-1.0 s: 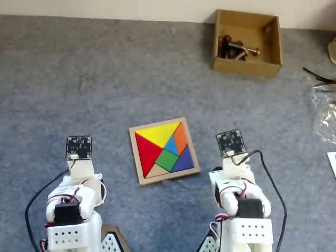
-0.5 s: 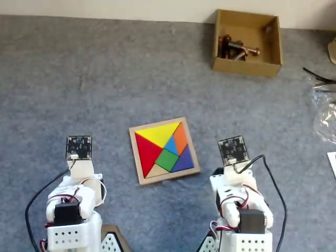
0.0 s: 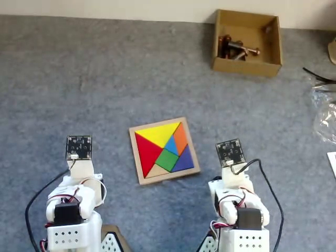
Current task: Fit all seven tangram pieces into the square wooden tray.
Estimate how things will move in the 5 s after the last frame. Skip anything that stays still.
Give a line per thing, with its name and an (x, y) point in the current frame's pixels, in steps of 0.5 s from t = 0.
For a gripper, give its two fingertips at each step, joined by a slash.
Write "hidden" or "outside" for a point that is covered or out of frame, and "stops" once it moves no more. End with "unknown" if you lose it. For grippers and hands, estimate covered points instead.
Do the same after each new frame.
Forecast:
right gripper: (227, 182)/(231, 181) (229, 182)/(232, 182) (234, 183)/(238, 183) stops

